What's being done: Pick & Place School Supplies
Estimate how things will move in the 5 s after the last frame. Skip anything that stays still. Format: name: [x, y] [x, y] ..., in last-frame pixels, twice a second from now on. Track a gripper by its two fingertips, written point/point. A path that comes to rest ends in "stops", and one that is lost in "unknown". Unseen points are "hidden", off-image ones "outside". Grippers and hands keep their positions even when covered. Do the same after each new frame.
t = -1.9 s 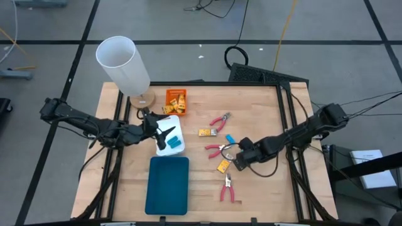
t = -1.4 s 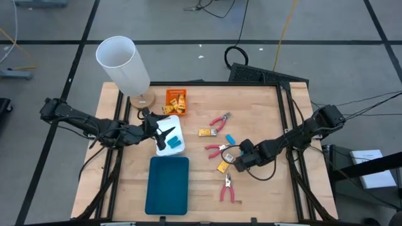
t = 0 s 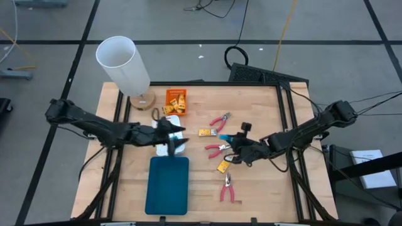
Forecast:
blue eraser: [225, 137] [217, 136] [216, 133] [215, 132] [209, 132] hidden hidden hidden hidden hidden hidden
robot's left gripper: [186, 129]/[189, 138] [203, 129]/[206, 136] [214, 131]/[217, 139] [216, 130]/[217, 133] [211, 131]/[211, 132] [182, 137]/[182, 137] [165, 135]/[165, 135] [161, 134]/[165, 136] [175, 132]/[181, 137] [181, 130]/[186, 135] [181, 129]/[186, 134]
robot's right gripper: [226, 139]/[227, 136] [217, 137]/[218, 134] [217, 134]/[218, 131] [217, 133]/[218, 130] [220, 137]/[222, 129] [230, 139]/[232, 131] [231, 138]/[233, 130] [232, 139]/[234, 131] [230, 139]/[234, 132] [230, 143]/[233, 137] [231, 143]/[232, 141]

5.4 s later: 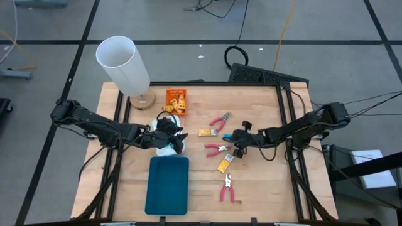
blue eraser: [228, 136] [224, 132] [221, 131] [221, 132] [220, 133] [221, 133] [217, 130] [203, 132] [184, 137] [166, 143] hidden
robot's left gripper: [183, 129]/[188, 133] [197, 131]/[200, 137] [208, 132]/[212, 138] [217, 130]/[221, 137] [218, 132]/[221, 138] [219, 132]/[220, 134] [219, 131]/[219, 132] [192, 132]/[192, 132] [166, 136]/[166, 137] [161, 139]/[163, 140] [163, 138]/[172, 145]
robot's right gripper: [229, 139]/[230, 137] [223, 129]/[224, 127] [222, 134]/[223, 131] [222, 135]/[223, 132] [222, 134]/[223, 132] [222, 134]/[223, 132] [222, 134]/[224, 129] [230, 135]/[233, 126] [229, 135]/[232, 127] [229, 137]/[231, 129] [226, 166]/[225, 156]

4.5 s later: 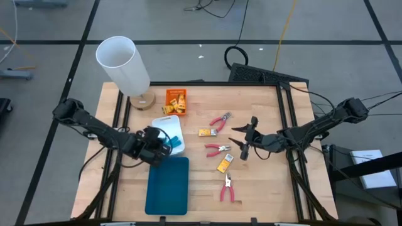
small yellow box: [225, 163] [225, 163] [225, 163] [225, 164] [224, 164] [225, 164] [224, 140] [222, 131] stops
robot's left gripper: [161, 139]/[163, 140] [163, 138]/[172, 145] [172, 138]/[181, 147] [174, 138]/[183, 147] [174, 138]/[183, 147] [174, 138]/[183, 147] [186, 134]/[194, 143] [208, 129]/[214, 138] [216, 127]/[221, 137] stops
robot's right gripper: [229, 137]/[231, 129] [226, 166]/[225, 156] [228, 166]/[225, 156] [229, 165]/[225, 154] [231, 167]/[227, 159] [229, 165]/[226, 159] [224, 143]/[224, 137] [223, 133]/[224, 127] stops

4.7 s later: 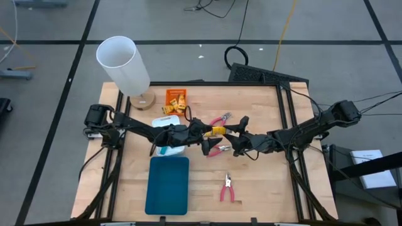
small yellow box: [221, 131] [221, 131] [222, 131] [222, 131] [223, 129] [209, 122] [184, 109] [178, 106] [178, 104] stops
robot's left gripper: [217, 128]/[222, 138] [218, 130]/[221, 136] [218, 130]/[220, 134] [219, 131]/[219, 132] [219, 130]/[219, 131] [212, 123]/[213, 123] [178, 106]/[178, 106] [170, 101]/[171, 101] [173, 102]/[174, 103] [170, 102]/[176, 106] [171, 99]/[180, 104]
robot's right gripper: [222, 133]/[224, 127] [222, 133]/[224, 127] [222, 133]/[224, 127] [222, 133]/[224, 127] [223, 134]/[226, 125] [233, 136]/[238, 124] [235, 138]/[240, 126] [234, 139]/[238, 127] [234, 139]/[239, 128] [234, 139]/[239, 127] [224, 141]/[228, 130]

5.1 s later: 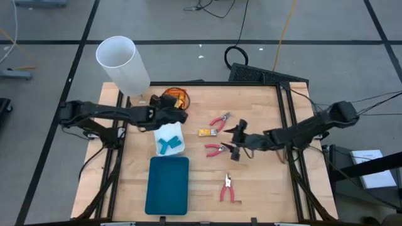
small yellow box: [208, 132] [206, 130] [205, 127] [205, 128] [205, 127] [205, 127] [205, 128] [207, 128] [210, 128] [213, 128] [213, 125]
robot's left gripper: [172, 98]/[182, 103] [182, 103]/[191, 109] [184, 105]/[192, 112] [184, 105]/[192, 112] [184, 105]/[192, 112] [184, 105]/[192, 111] [184, 105]/[192, 112] [185, 106]/[193, 113] [196, 117]/[202, 124] [209, 122]/[214, 128] [213, 126]/[215, 130]
robot's right gripper: [221, 142]/[224, 131] [214, 139]/[215, 129] [211, 138]/[212, 129] [209, 136]/[211, 127] [206, 134]/[211, 125] [206, 136]/[210, 127] [207, 135]/[210, 129] [209, 133]/[210, 130] [218, 132]/[218, 128] stops

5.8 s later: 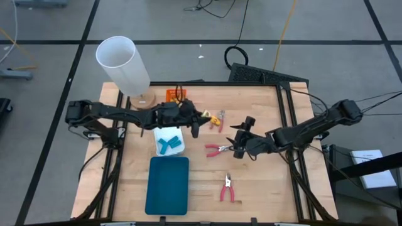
small yellow box: [211, 118] [180, 101] hidden hidden hidden hidden hidden hidden [173, 105] stops
pink-handled pliers: [218, 121] [218, 121] [218, 121] [218, 121] [218, 121] [218, 121] [219, 119] [221, 114] [223, 110] [224, 115] [224, 120]
robot's left gripper: [210, 116]/[211, 118] [185, 102]/[187, 104] [170, 96]/[173, 97] [170, 96]/[175, 98] [173, 99]/[179, 101] [181, 100]/[187, 103] [183, 104]/[189, 107] [184, 105]/[189, 108] [191, 109]/[197, 113] [213, 127]/[216, 133] [220, 127]/[222, 132]
robot's right gripper: [226, 138]/[230, 128] [229, 138]/[233, 129] [229, 139]/[231, 131] [229, 140]/[231, 131] [229, 135]/[232, 127] [219, 127]/[224, 122] [220, 128]/[225, 124] [222, 127]/[223, 126] [229, 107]/[230, 106] [229, 116]/[230, 114] [228, 119]/[229, 118]

